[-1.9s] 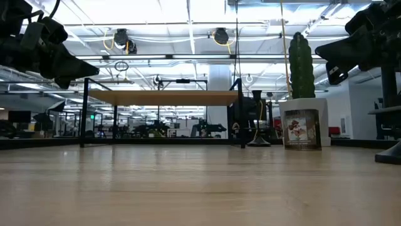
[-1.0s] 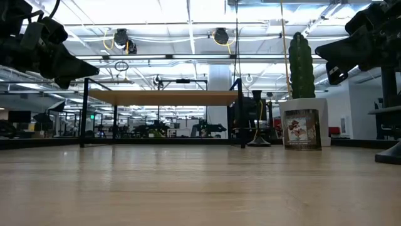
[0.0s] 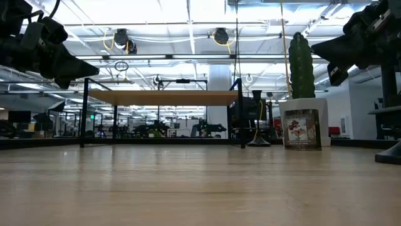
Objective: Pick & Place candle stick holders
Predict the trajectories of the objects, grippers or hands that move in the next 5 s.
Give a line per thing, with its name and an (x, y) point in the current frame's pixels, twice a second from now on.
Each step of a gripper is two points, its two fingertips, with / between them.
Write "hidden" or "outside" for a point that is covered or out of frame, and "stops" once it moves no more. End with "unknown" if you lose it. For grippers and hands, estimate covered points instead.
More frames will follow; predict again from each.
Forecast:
robot's left gripper: (99, 71)/(99, 71) (100, 72)/(100, 71) (99, 29)/(98, 27) outside outside outside outside outside outside outside outside

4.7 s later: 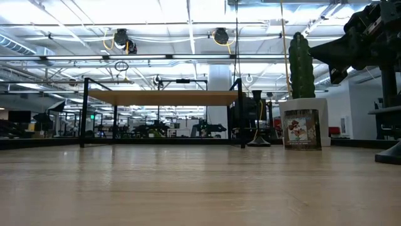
black candlestick holder: hidden hidden hidden hidden hidden hidden (83, 66) (176, 24) (163, 24) (138, 32) (142, 45)
robot's left gripper: outside outside outside outside outside outside outside outside outside (125, 11)/(126, 10) (130, 29)/(131, 29)
robot's right gripper: (309, 56)/(309, 56) (309, 56)/(309, 56) (309, 56)/(309, 56) (309, 56)/(309, 56) (309, 56)/(309, 56) (309, 56)/(309, 56) (309, 56)/(309, 56) (309, 56)/(309, 56) (309, 56)/(309, 56) (309, 47)/(309, 47) (309, 36)/(309, 36)

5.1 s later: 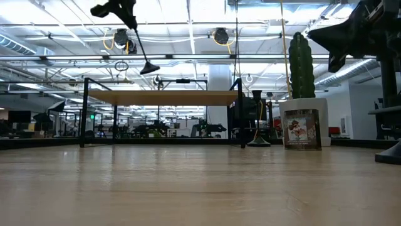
black candlestick holder: (142, 48) (141, 54) (136, 64) (134, 65) (133, 63) (119, 61) (121, 57) (122, 51) (118, 56) (116, 63) (119, 67)
robot's left gripper: (132, 30)/(133, 30) (133, 37)/(134, 37) (129, 49)/(130, 49) (126, 45)/(127, 45) (127, 46)/(128, 46) (112, 44)/(113, 44) (115, 40)/(116, 39) (113, 31)/(114, 31) (107, 33)/(109, 33) (109, 46)/(111, 46) (112, 51)/(114, 51)
robot's right gripper: (309, 39)/(309, 39) (306, 50)/(306, 50) stops

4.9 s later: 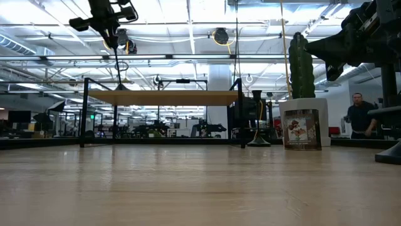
black candlestick holder: (118, 67) (124, 70) (122, 70) (121, 70) (121, 71) (123, 71) (125, 72) stops
robot's left gripper: (112, 50)/(113, 50) (116, 52)/(118, 52) (115, 53)/(116, 52) (114, 53)/(116, 52) (113, 54)/(117, 52) (118, 52)/(122, 51) (120, 51)/(124, 50) (120, 43)/(124, 41) (117, 17)/(120, 15) outside outside

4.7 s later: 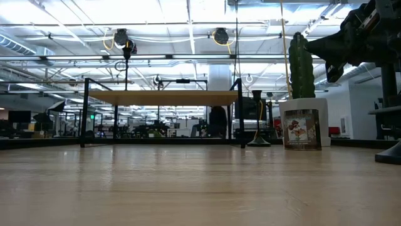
robot's left gripper: outside outside (157, 7)/(160, 1) (156, 23)/(159, 17) (130, 24)/(132, 16) (117, 25)/(118, 18) (105, 22)/(105, 16) (100, 30)/(100, 24) (97, 33)/(97, 27) stops
robot's right gripper: (305, 51)/(305, 51) (305, 49)/(305, 49) (305, 47)/(305, 47) (298, 30)/(298, 30) (272, 28)/(272, 28) (256, 38)/(256, 38) (260, 59)/(260, 59) (258, 78)/(258, 77) (257, 86)/(257, 84) (255, 91)/(254, 88) (256, 92)/(256, 89)

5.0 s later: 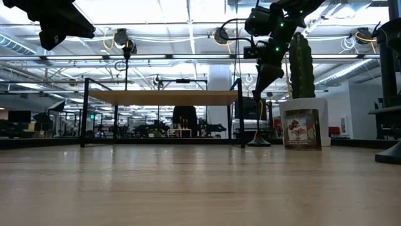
black candlestick holder: (258, 119) (259, 119) (258, 119) (259, 119) (260, 103) (262, 88) (252, 64) (229, 38) (215, 32) (218, 38) (224, 57)
robot's left gripper: (96, 35)/(96, 30) (96, 35)/(96, 30) (95, 35)/(96, 30) (95, 35)/(96, 30) (97, 36)/(97, 30) (98, 38)/(99, 33) (104, 37)/(105, 32) (109, 44)/(110, 39) (110, 48)/(112, 44) (116, 37)/(117, 32) (136, 18)/(136, 11)
robot's right gripper: (256, 92)/(256, 89) (257, 96)/(256, 94) (256, 97)/(256, 96) (258, 94)/(258, 94) (264, 75)/(264, 75) (269, 59)/(269, 59) (264, 39)/(264, 39) (245, 13)/(245, 13) (238, 3)/(238, 3) (247, 6)/(247, 6) (252, 25)/(252, 25)

